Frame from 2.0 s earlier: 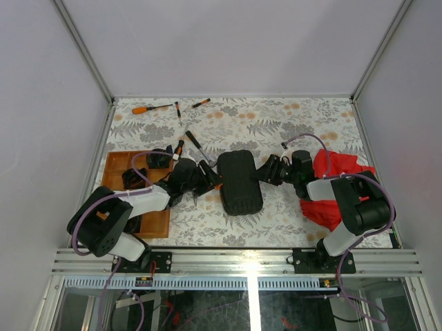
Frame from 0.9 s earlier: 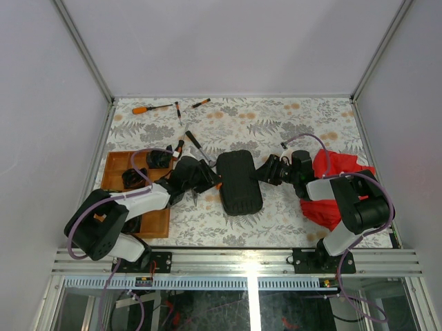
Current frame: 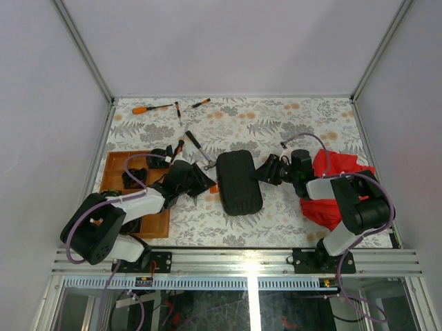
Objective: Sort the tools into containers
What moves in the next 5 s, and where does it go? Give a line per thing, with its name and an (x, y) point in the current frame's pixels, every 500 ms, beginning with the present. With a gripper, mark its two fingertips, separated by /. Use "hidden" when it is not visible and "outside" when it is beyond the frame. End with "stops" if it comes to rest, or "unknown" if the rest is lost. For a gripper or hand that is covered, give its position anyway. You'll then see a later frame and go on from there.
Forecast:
black tool case: (240, 183) (244, 184) (248, 185) (251, 185) (253, 185) (253, 185) (254, 185) (256, 185) stops
robot's left gripper: (209, 186)/(214, 182) (208, 190)/(213, 187) (218, 190)/(221, 188) (224, 192)/(227, 190) (222, 188)/(229, 185) (224, 187)/(226, 186) (225, 188)/(226, 188) (227, 193)/(227, 193) stops
robot's right gripper: (251, 176)/(257, 178) (254, 176)/(261, 177) (265, 178)/(278, 179) (270, 178)/(284, 179) (271, 178)/(284, 178) (258, 178)/(277, 174) (240, 189)/(262, 179) (237, 194)/(256, 182) (241, 194)/(260, 182) (244, 188)/(264, 177) (248, 186)/(269, 174)

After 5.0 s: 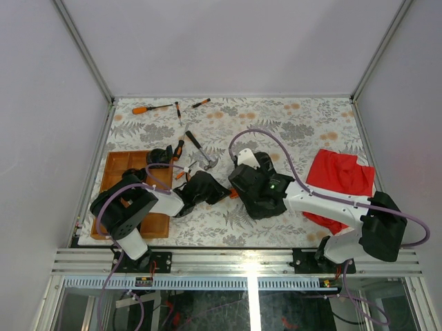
black tool case: (259, 185) (259, 185) (261, 185) (262, 184) (267, 182) stops
robot's left gripper: (229, 193)/(230, 192) (229, 193)/(230, 192) (229, 193)/(230, 192) (229, 193)/(230, 193) (230, 192)/(230, 192) (227, 192)/(228, 191) (219, 195)/(222, 193) (202, 177)/(216, 173) (171, 150)/(187, 144) (172, 129)/(184, 125) (186, 106)/(199, 104)
robot's right gripper: (247, 187)/(268, 175) (240, 198)/(257, 183) (244, 200)/(261, 185) (248, 193)/(267, 179) (278, 176)/(302, 168) (305, 173)/(331, 175) (296, 167)/(322, 169) (280, 174)/(305, 174) (272, 176)/(295, 175) (266, 175)/(288, 174) (266, 175)/(287, 172)

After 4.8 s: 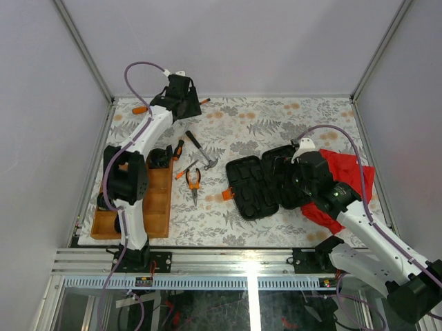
small black and orange screwdriver: (199, 104) (199, 104) (199, 104) (199, 104) (199, 104) (199, 104) (199, 104) (198, 105) (199, 108) (204, 118) (215, 136)
robot's left gripper: (181, 114)/(194, 111) (188, 105)/(201, 103) (184, 106)/(198, 105) (184, 103)/(198, 102) (181, 104)/(197, 102) (182, 104)/(196, 103) (184, 105)/(195, 105) (187, 106)/(193, 106) (190, 109)/(191, 109) (196, 114)/(197, 114) (208, 135)/(209, 135)
robot's right gripper: (266, 176)/(288, 173) (263, 177)/(284, 173) (258, 179)/(278, 175) (256, 181)/(276, 177) (254, 183)/(274, 179) (254, 184)/(274, 180) (254, 184)/(274, 180) (254, 184)/(273, 180) (254, 184)/(273, 181) (255, 183)/(274, 179) (259, 185)/(279, 181)

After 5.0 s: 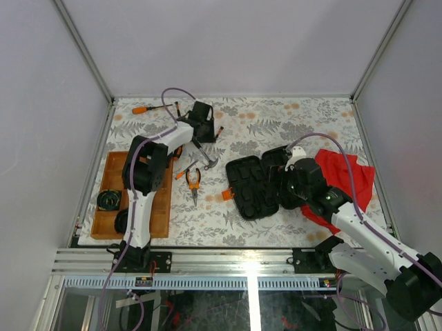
small black and orange screwdriver: (215, 138) (219, 164) (220, 172) stops
robot's left gripper: (211, 140)/(212, 140) (217, 171)/(218, 171) (203, 147)/(215, 144) (162, 111)/(173, 105) (150, 99)/(161, 92) (145, 103)/(155, 96) (139, 98)/(151, 90) (136, 101)/(149, 92) (139, 106)/(148, 100) (142, 88)/(156, 82) (139, 104)/(154, 98)
robot's right gripper: (259, 185)/(279, 182) (261, 188)/(280, 186) (262, 190)/(281, 188) (259, 191)/(279, 189) (257, 190)/(276, 186) (257, 193)/(276, 190) stops

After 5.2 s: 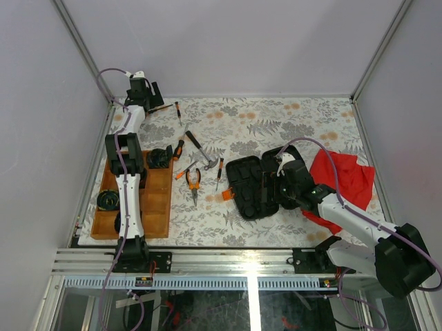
large orange-handled screwdriver: (151, 111) (151, 111) (152, 112) (153, 116) (153, 117) (153, 118) (152, 118) (153, 117) (159, 119) (163, 105) (199, 122)
robot's left gripper: (138, 106)/(154, 100) (138, 108)/(154, 104) (141, 109)/(155, 105) (143, 114)/(154, 110) (145, 122)/(155, 117) (141, 109)/(156, 104) (145, 123)/(159, 120) (147, 128)/(155, 126) (153, 129)/(158, 129) (160, 115)/(164, 114) (196, 128)/(200, 127)

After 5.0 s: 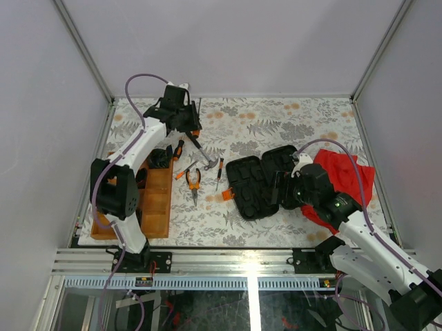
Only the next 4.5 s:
large orange-handled screwdriver: (198, 120) (220, 154) (225, 159) (227, 162) (228, 163) (234, 171) (246, 184) (256, 192) stops
robot's left gripper: (194, 127)/(198, 126) (217, 161)/(221, 161) (223, 171)/(227, 171) (224, 168)/(229, 169) (223, 169)/(227, 170) (229, 183)/(233, 183) (245, 194)/(248, 195) (253, 203)/(256, 204) (253, 198)/(257, 199) (253, 197)/(258, 199)
robot's right gripper: (263, 193)/(283, 192) (262, 187)/(282, 189) (266, 182)/(284, 188) (265, 186)/(285, 191) (266, 188)/(285, 191) (257, 182)/(272, 184) (251, 180)/(264, 183) (251, 177)/(259, 180) (251, 180)/(256, 182) (252, 182)/(254, 182)

